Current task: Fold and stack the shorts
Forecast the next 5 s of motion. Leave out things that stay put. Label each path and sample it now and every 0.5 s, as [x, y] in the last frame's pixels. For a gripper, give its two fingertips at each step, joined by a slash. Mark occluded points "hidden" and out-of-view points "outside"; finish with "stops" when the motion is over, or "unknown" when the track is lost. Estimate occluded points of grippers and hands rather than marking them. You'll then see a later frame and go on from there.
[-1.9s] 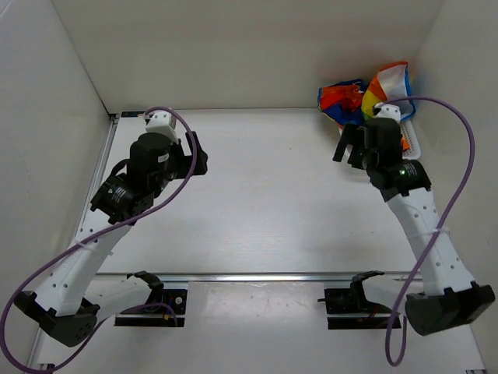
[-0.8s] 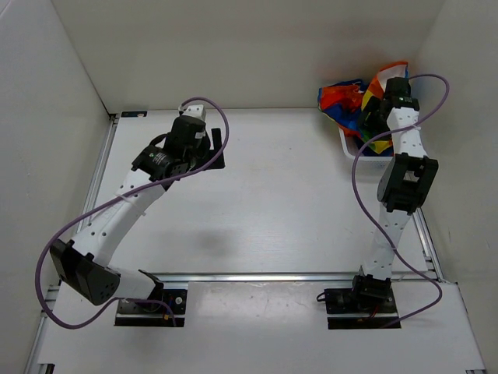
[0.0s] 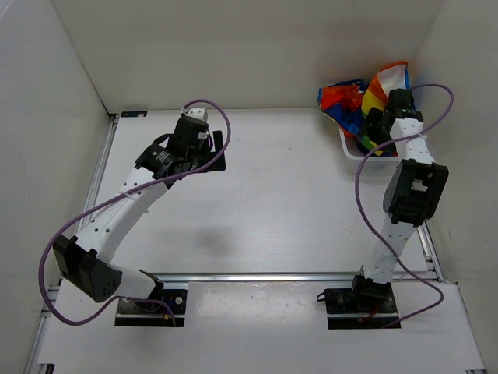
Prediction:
rainbow striped shorts: [370, 108] [370, 108] [370, 108] [370, 108] [370, 108] [340, 128] [310, 148] [275, 198] [268, 207] [240, 183] [211, 112]
robot's left gripper: [195, 164]/[223, 162] [197, 165]/[224, 163] [197, 165]/[223, 163] [196, 166]/[223, 164] [193, 167]/[220, 165] [184, 156]/[211, 151] [132, 143]/[159, 128] [135, 167]/[161, 152] [192, 204]/[215, 198] [202, 175]/[202, 175] [251, 123]/[251, 123]
robot's right gripper: [359, 139]/[378, 148] [357, 134]/[373, 139] [364, 124]/[365, 125] [355, 135]/[369, 138] [355, 141]/[369, 143] [359, 113]/[359, 113] [249, 108]/[249, 108] [254, 199]/[270, 192] [293, 218]/[319, 222] [303, 188]/[329, 196] [336, 157]/[362, 170]

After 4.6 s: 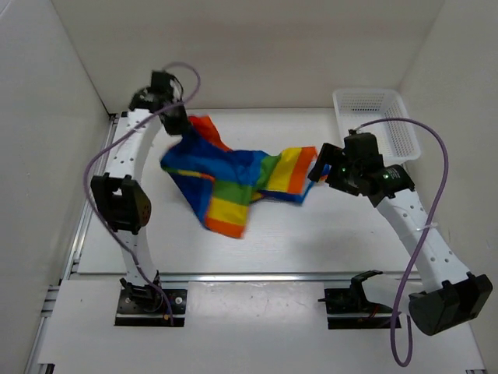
rainbow striped shorts: [230, 175] [213, 120] [230, 189] [230, 189] [230, 189] [231, 189] [231, 183] [227, 135] [237, 160] [240, 185] [240, 187]
robot's left gripper: [192, 134]/[192, 134] [268, 169]/[268, 169] [252, 181]/[256, 181] [231, 194]/[248, 190] [242, 186]/[242, 186] [233, 175]/[233, 175] [203, 181]/[203, 181] [163, 111]/[163, 111] [155, 177]/[163, 171] [161, 224]/[172, 215] [167, 245]/[180, 233]
robot's right gripper: [310, 176]/[335, 185] [344, 162]/[369, 176] [334, 199]/[358, 212] [325, 212]/[349, 224] [323, 212]/[346, 224] [285, 220]/[304, 232] [273, 231]/[278, 235] [294, 100]/[294, 100] [309, 179]/[318, 184] [315, 217]/[330, 226] [306, 239]/[319, 250]

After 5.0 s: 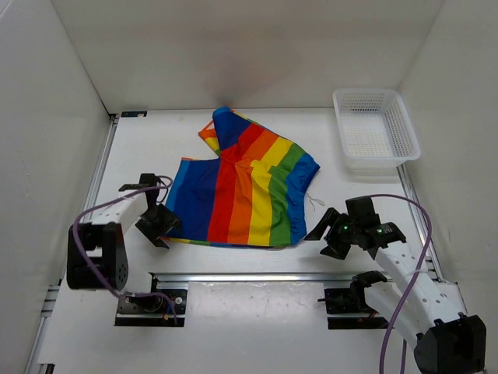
rainbow striped shorts: [240, 187] [240, 185] [240, 180] [240, 179] [240, 179] [239, 177] [236, 172] [236, 173] [239, 178] stops
robot's left gripper: [168, 246]/[180, 234] [171, 230]/[171, 230] [171, 224]/[171, 224] [169, 214]/[169, 214] stops
robot's right gripper: [305, 238]/[320, 251] [298, 233]/[311, 248] [293, 228]/[293, 228] [301, 224]/[314, 231] [292, 228]/[296, 229] [296, 215]/[296, 215] [282, 188]/[282, 188] [281, 186]/[289, 189] [292, 224]/[305, 231] [278, 229]/[290, 239] [279, 225]/[285, 231]

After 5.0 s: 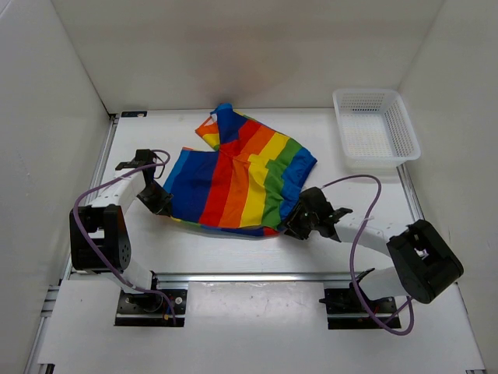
rainbow striped shorts: [239, 177] [242, 166] [257, 131] [248, 140] [225, 191] [234, 196] [241, 188] [249, 195] [267, 218] [272, 233] [272, 234]
robot's left gripper: [170, 214]/[170, 214] [171, 214]/[171, 214] [162, 126]/[162, 126] [90, 111]/[90, 111] [97, 116]/[97, 116] [170, 100]/[170, 100] [167, 106]/[167, 106] [194, 150]/[194, 150] [228, 237]/[228, 237] [234, 287]/[261, 292] [205, 258]/[229, 247]
robot's right gripper: [279, 225]/[285, 231] [285, 215]/[285, 215] [300, 118]/[300, 119] [339, 114]/[340, 114] [344, 143]/[344, 143] [300, 135]/[301, 135] [280, 123]/[281, 123] [301, 140]/[302, 140] [325, 178]/[326, 179] [336, 202]/[359, 215] [332, 216]/[354, 231]

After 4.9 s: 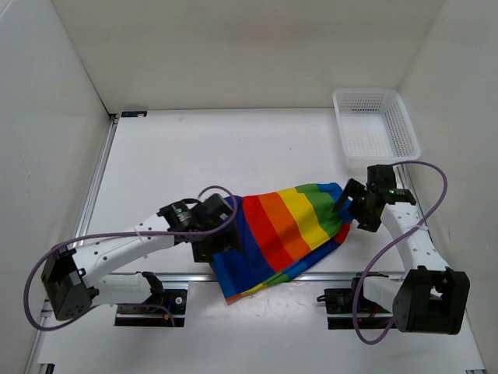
rainbow striped shorts: [272, 235] [270, 231] [251, 205] [244, 196] [243, 196] [243, 196] [243, 196] [243, 194] [243, 191] [244, 198] [244, 199]
robot's left gripper: [216, 261]/[241, 253] [207, 249]/[222, 242] [194, 190]/[202, 185] [165, 181]/[181, 172] [177, 235]/[187, 229] [183, 222]/[183, 222] [181, 212]/[181, 212] [180, 207]/[180, 207] [173, 184]/[173, 184] [175, 246]/[191, 234] [177, 214]/[183, 209]
robot's right gripper: [335, 211]/[358, 225] [325, 221]/[342, 235] [304, 212]/[316, 221] [303, 195]/[321, 207] [316, 203]/[330, 212] [318, 203]/[333, 212] [315, 199]/[329, 208] [319, 196]/[319, 196] [324, 168]/[324, 168] [314, 191]/[334, 200] [312, 177]/[333, 182]

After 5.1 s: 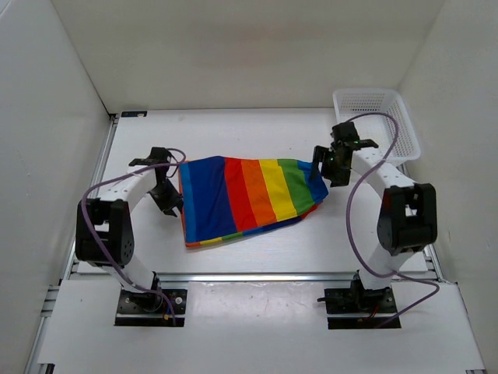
rainbow striped shorts: [244, 199] [244, 199] [247, 197] [247, 194] [247, 194] [247, 193] [248, 191] [256, 189] [244, 189] [237, 189] [235, 189]
robot's left gripper: [177, 215]/[181, 212] [181, 215]/[181, 215] [184, 212]/[184, 212] [188, 206]/[188, 206] [188, 206]/[188, 206] [187, 205]/[187, 205] [192, 202]/[192, 202] [199, 203]/[199, 203] stops
robot's right gripper: [310, 180]/[330, 185] [313, 195]/[315, 196] [316, 184]/[316, 184] [302, 178]/[307, 178] [320, 191]/[345, 198] [309, 195]/[320, 199] [316, 195]/[316, 195] [326, 181]/[326, 181] [280, 165]/[280, 165] [224, 179]/[224, 179] [209, 170]/[222, 164]

